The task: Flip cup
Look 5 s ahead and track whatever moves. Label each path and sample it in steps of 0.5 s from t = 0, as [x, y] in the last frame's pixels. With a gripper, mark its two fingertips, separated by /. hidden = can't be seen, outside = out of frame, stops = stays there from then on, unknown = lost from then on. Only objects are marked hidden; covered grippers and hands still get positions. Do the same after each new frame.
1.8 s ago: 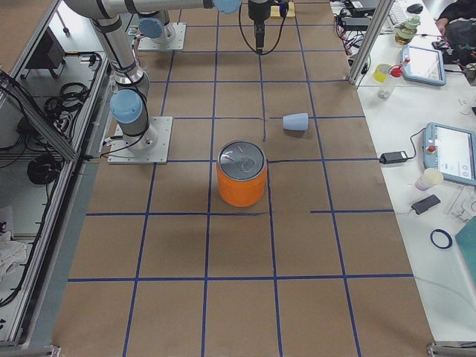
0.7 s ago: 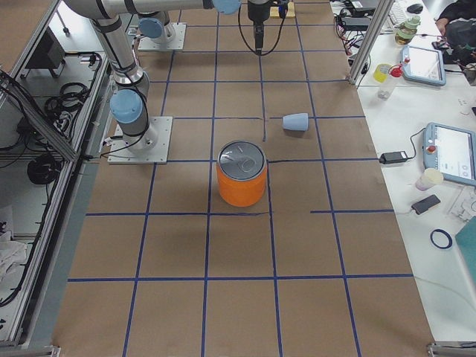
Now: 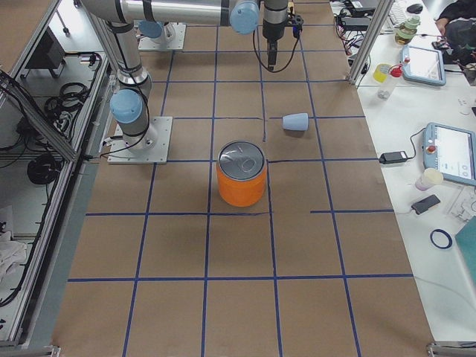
light blue cup: [295, 122] [295, 122] [295, 122] [295, 114] [293, 97] [288, 81] [274, 63] [271, 64] stops
robot's right gripper: [274, 61]/[275, 76] [294, 96]/[295, 111] [298, 110]/[299, 126] [296, 118]/[297, 132] [298, 110]/[300, 123] [285, 72]/[292, 82] [269, 61]/[282, 64] [262, 68]/[275, 66] [260, 72]/[276, 68] [259, 59]/[276, 56] [251, 46]/[271, 47]

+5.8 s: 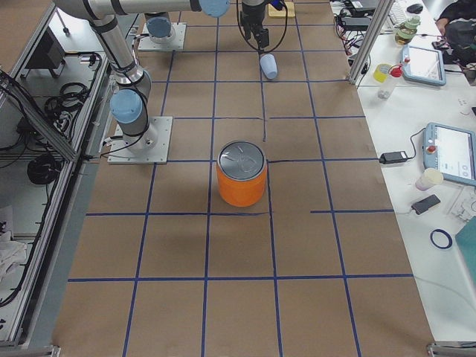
light blue cup: [269, 66] [269, 66] [269, 66] [269, 66] [269, 66] [269, 66] [273, 61] [279, 55] [283, 44] [287, 32] [287, 28]
robot's left gripper: outside [263, 25]/[269, 19] [264, 44]/[270, 37] [266, 57]/[271, 51] [268, 61]/[273, 56] [270, 62]/[275, 58] [272, 63]/[274, 62] [282, 54]/[283, 53] [291, 43]/[292, 43] [291, 32]/[291, 32] [289, 27]/[289, 27]

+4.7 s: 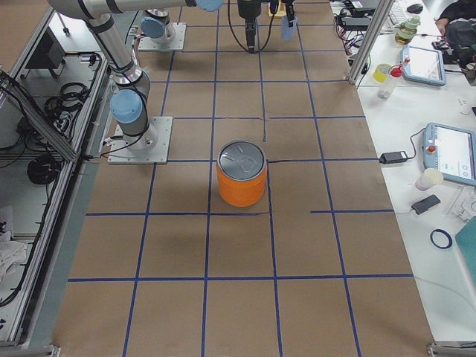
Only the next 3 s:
robot's left gripper: [290, 28]/[291, 28] [290, 27]/[290, 28] [287, 32]/[287, 33] [288, 28]/[287, 32] [284, 9]/[283, 20] outside outside

